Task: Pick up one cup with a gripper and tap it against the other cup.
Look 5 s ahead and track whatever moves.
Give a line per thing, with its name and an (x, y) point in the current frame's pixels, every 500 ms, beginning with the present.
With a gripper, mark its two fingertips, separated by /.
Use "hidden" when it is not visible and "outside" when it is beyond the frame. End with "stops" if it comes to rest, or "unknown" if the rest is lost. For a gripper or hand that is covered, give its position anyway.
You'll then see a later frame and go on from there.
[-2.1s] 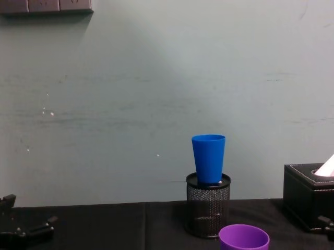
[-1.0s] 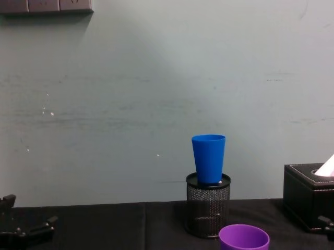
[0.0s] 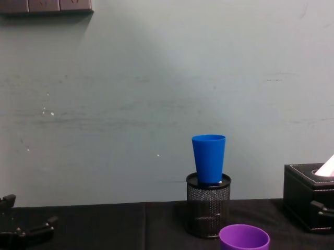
purple plastic cup: (243, 248) (243, 248) (243, 248) (243, 248) (242, 247) (242, 247) (241, 247) (242, 231) (240, 190) (237, 175) (236, 175)
right gripper: (313, 206)/(333, 191) (308, 241)/(333, 224) (296, 245)/(306, 234) (250, 249)/(273, 242) (230, 249)/(258, 241) (222, 249)/(250, 238) (219, 249)/(243, 239) (220, 227)/(243, 215) (218, 179)/(242, 169) (214, 162)/(238, 153) (213, 162)/(237, 153)

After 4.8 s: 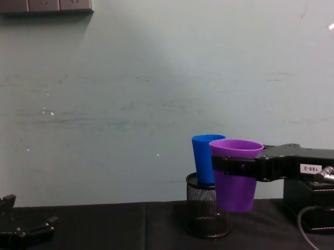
purple plastic cup: (236, 174) (236, 175) (236, 175) (236, 175) (236, 175) (236, 175) (236, 175) (234, 175) (225, 173) (217, 169) (213, 164)
right gripper: (213, 162)/(237, 153) (213, 162)/(237, 153) (213, 162)/(237, 153) (213, 162)/(237, 153) (213, 162)/(237, 153) (213, 162)/(237, 153) (213, 162)/(237, 153) (212, 162)/(236, 153) (204, 162)/(226, 153) (197, 159)/(218, 151) (193, 154)/(214, 147)

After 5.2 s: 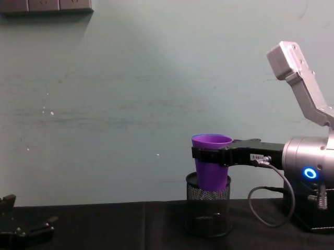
purple plastic cup: (212, 162) (211, 158) (210, 155) stops
right gripper: (193, 152)/(213, 145) (192, 148)/(213, 141) (192, 144)/(212, 138) stops

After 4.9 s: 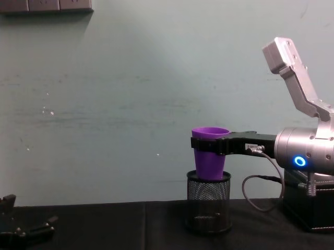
purple plastic cup: (210, 153) (210, 153) (210, 153) (210, 152) (211, 153) (216, 158) (232, 198) (239, 230) (238, 242) (236, 245) (236, 247)
right gripper: (192, 142)/(212, 136) (192, 142)/(212, 136) (192, 142)/(212, 136) (192, 142)/(212, 136) (193, 142)/(213, 136) (197, 146)/(219, 140) (211, 187)/(234, 177) (217, 226)/(241, 213) (217, 243)/(239, 229) (215, 248)/(238, 235) (214, 249)/(237, 237)

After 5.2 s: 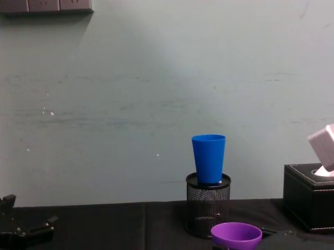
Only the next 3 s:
right gripper: (213, 249)/(237, 238) (211, 249)/(246, 231) (232, 201)/(270, 185) (266, 195)/(309, 182) (273, 208)/(316, 194) stops

